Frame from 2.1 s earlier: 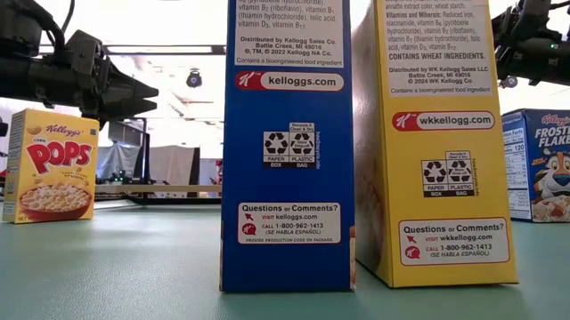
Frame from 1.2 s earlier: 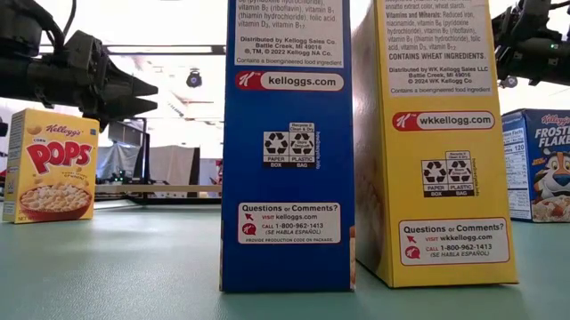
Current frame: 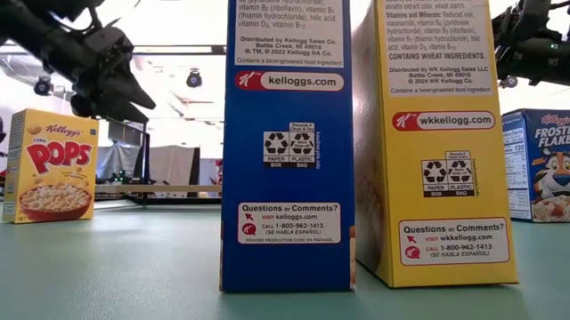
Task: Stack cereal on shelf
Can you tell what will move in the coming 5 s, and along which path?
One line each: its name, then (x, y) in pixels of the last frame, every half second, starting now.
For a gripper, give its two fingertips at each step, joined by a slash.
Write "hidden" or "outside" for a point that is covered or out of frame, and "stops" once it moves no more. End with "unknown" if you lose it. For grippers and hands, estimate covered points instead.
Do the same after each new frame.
yellow Corn Pops cereal box: (52, 165) (52, 165) (52, 165) (53, 165) (67, 162) (87, 159) (121, 148) (155, 137) (158, 148) (160, 154) (162, 157)
robot's left gripper: (148, 122)/(154, 109) (108, 131)/(124, 117) (56, 134)/(75, 123) (45, 148)/(55, 142) (58, 148)/(60, 145) (80, 144)/(80, 143) (125, 118)/(123, 118) (152, 127)/(151, 129) (152, 142)/(150, 144) (159, 144)/(156, 147) (163, 145)/(161, 149)

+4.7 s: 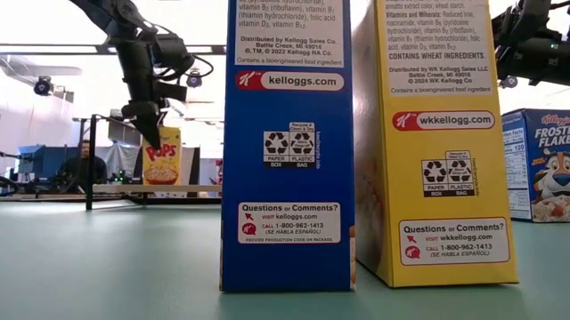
yellow Corn Pops cereal box: (161, 156) (162, 157) (163, 157) (165, 157) (167, 157) (167, 158) (167, 158) (171, 159) stops
robot's left gripper: (161, 145)/(158, 149) (162, 146)/(160, 149) (165, 138)/(164, 141) (167, 139)/(165, 141) (167, 146)/(166, 146) (167, 144)/(167, 145) (169, 141)/(168, 142) (177, 139)/(177, 141) stops

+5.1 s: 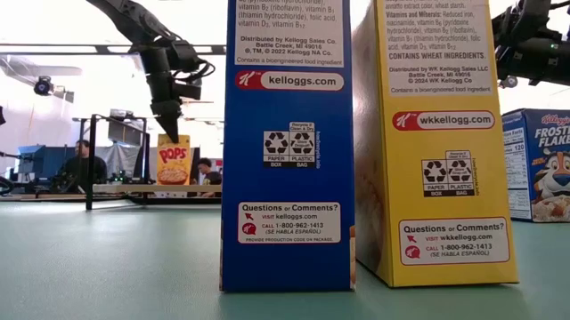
robot's left gripper: (176, 138)/(176, 141) (177, 138)/(178, 141) (180, 129)/(182, 132) (188, 114)/(190, 115) (237, 94)/(228, 96) (279, 92)/(264, 96) (280, 93)/(266, 92) (300, 79)/(273, 87) (325, 93)/(301, 104) (329, 101)/(298, 109) (329, 126)/(299, 134)

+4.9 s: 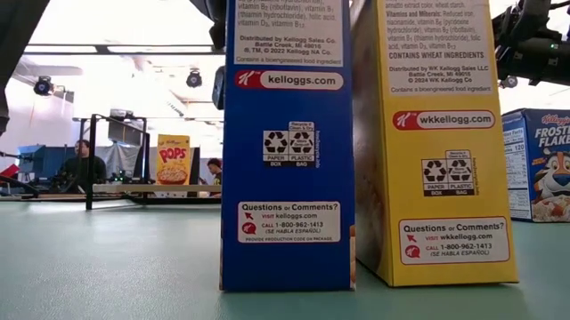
purple Raisin Bran cereal box: hidden hidden hidden hidden (238, 150) (230, 155) (224, 158) stops
robot's left gripper: (329, 123)/(299, 131) (319, 140)/(291, 144) (312, 140)/(297, 141) (265, 115)/(254, 111) (236, 136)/(232, 134) (223, 142)/(222, 142) (218, 145)/(216, 145) (218, 146)/(217, 145) (218, 151)/(217, 150) (213, 149)/(212, 146) (213, 123)/(213, 121)

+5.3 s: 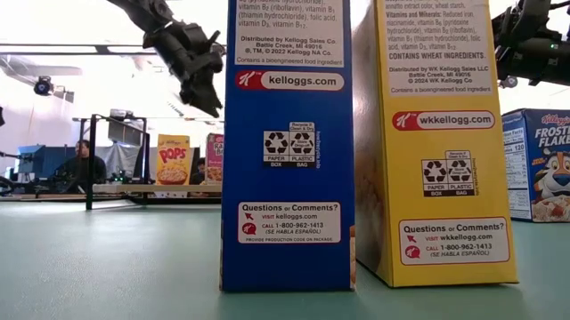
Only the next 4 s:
blue Kellogg's cereal box: (289, 142) (289, 142) (289, 142) (289, 142) (288, 142) (288, 142) (286, 141) (267, 139) (242, 135)
robot's left gripper: (220, 115)/(223, 107) (238, 118)/(245, 110) (241, 117)/(256, 106) (257, 101)/(284, 72) (262, 103)/(308, 76) (249, 49)/(319, 17) (240, 57)/(336, 8) (216, 63)/(314, 17) (199, 109)/(301, 70)

